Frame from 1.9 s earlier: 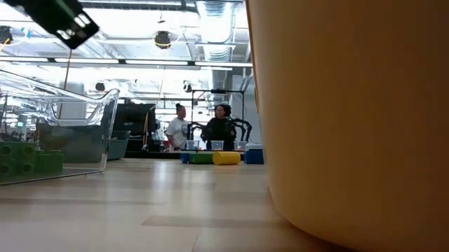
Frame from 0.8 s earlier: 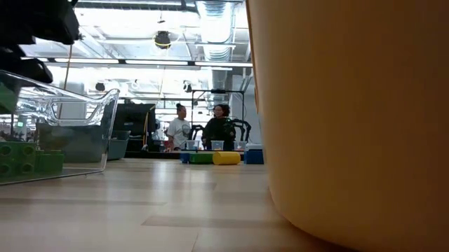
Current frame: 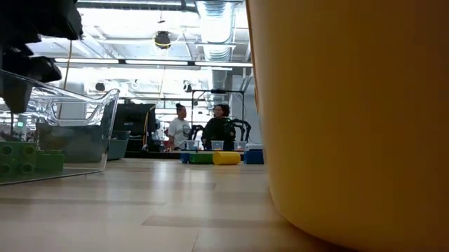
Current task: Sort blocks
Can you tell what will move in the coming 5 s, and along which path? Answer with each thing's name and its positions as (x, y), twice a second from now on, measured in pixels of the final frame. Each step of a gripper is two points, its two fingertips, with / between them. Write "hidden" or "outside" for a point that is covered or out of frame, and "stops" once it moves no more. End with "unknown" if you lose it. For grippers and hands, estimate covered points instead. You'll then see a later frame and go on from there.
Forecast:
yellow cylinder block: (227, 158) (227, 158) (227, 158) (227, 158) (227, 158) (227, 158) (227, 158) (227, 151) (227, 117) hidden hidden
robot's left gripper: (20, 112)/outside (123, 34)/(108, 22) (188, 49)/(187, 46) (202, 107)/(205, 105) (205, 132)/(210, 133) (199, 132)/(201, 134) (232, 137)/(238, 139) (228, 162)/(232, 165) (227, 134)/(228, 135) (256, 56)/(257, 61) (260, 27)/(262, 35)
robot's right gripper: (299, 45)/(300, 52) (299, 48)/(300, 54) (294, 86)/(298, 89) (285, 95)/(289, 97) (292, 57)/(294, 63) (311, 59)/(313, 63) (312, 51)/(315, 55) (314, 48)/(316, 53) (316, 53)/(318, 58) (300, 36)/(304, 44) (279, 35)/(287, 42)

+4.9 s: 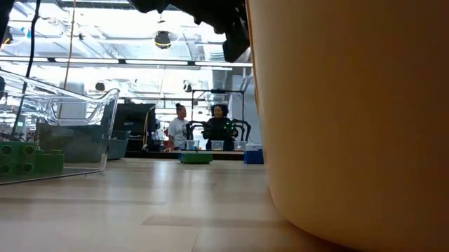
robot's left gripper: (261, 31)/(263, 39) (260, 21)/(262, 30) (263, 9)/(265, 19) (264, 8)/(265, 18) (261, 10)/(263, 30) (253, 18)/(257, 38) (248, 34)/(252, 52) (236, 54)/(239, 61) (235, 62)/(236, 68) (226, 59)/(232, 56) (219, 68)/(223, 68)
robot's right gripper: (283, 34)/(290, 42) (264, 24)/(273, 32) (258, 15)/(265, 27) (255, 17)/(261, 27) (258, 23)/(261, 28) (336, 27)/(336, 32) outside outside outside (334, 64)/(339, 70) (289, 94)/(297, 94)

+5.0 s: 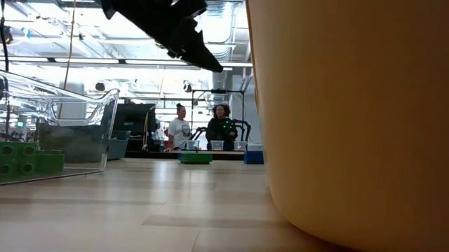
robot's left gripper: (219, 68)/(223, 68) (191, 51)/(195, 48) (171, 44)/(173, 41) (170, 47)/(172, 44) (171, 44)/(173, 41) (173, 37)/(176, 34) (174, 36)/(175, 34) (174, 35)/(176, 32) (174, 36)/(176, 34) stops
robot's right gripper: (289, 94)/(297, 94) (275, 99)/(285, 101) (279, 121)/(290, 122) (286, 134)/(299, 135) (293, 130)/(305, 132) (287, 144)/(298, 143) (285, 154)/(297, 152) (281, 165)/(293, 161) (286, 166)/(292, 164) (291, 147)/(295, 146) (294, 75)/(293, 79)

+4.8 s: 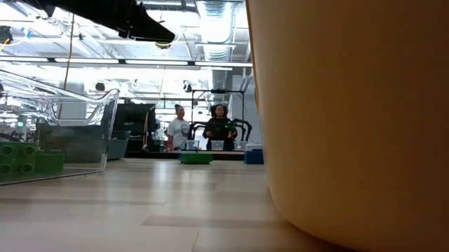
robot's right gripper: (288, 112)/(291, 113) (334, 33)/(322, 44) (358, 89)/(342, 98) (377, 124)/(350, 134) (364, 90)/(340, 107) (351, 21)/(326, 49) (273, 30)/(270, 38) (253, 66)/(256, 71) (230, 76)/(234, 80) (224, 96)/(230, 99) (229, 120)/(234, 121)

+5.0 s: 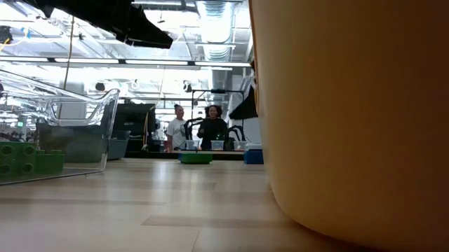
robot's left gripper: (171, 45)/(173, 42) (171, 44)/(173, 41) (171, 46)/(173, 43) (171, 46)/(173, 43) (169, 50)/(171, 49) (169, 51)/(171, 49) (169, 51)/(171, 49) (169, 50)/(171, 49) (165, 60)/(166, 59) (163, 64)/(164, 59) (164, 63)/(164, 56)
robot's right gripper: (229, 120)/(234, 121) (247, 117)/(248, 114) (251, 148)/(250, 142) (250, 153)/(246, 146) (256, 155)/(252, 149) (257, 155)/(256, 148) (260, 159)/(260, 153) (262, 163)/(261, 159) (267, 126)/(267, 124) (284, 24)/(281, 28) (374, 96)/(362, 100)

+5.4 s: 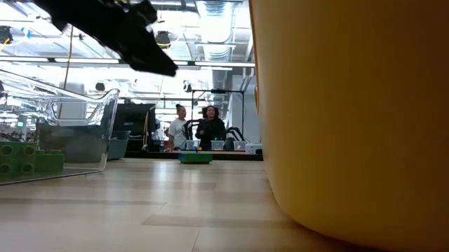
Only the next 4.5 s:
long green block: (196, 158) (196, 158) (196, 158) (200, 159) (202, 159) (207, 131) (186, 101) (63, 61) (13, 115) (7, 130)
robot's left gripper: (175, 73)/(177, 67) (203, 118)/(207, 118) (201, 143)/(204, 147) (196, 157)/(199, 159) (197, 158)/(200, 159) (202, 162)/(205, 165) (205, 90)/(204, 87) (62, 35)/(46, 16) (27, 95)/(6, 73) (148, 86)/(149, 82)
robot's right gripper: (372, 98)/(348, 107) (318, 39)/(317, 40) (299, 15)/(304, 17) (301, 23)/(305, 25) (301, 23)/(305, 25) (301, 23)/(305, 25) (303, 28)/(307, 29) (302, 28)/(306, 30) (302, 28)/(306, 30) (299, 21)/(303, 24)

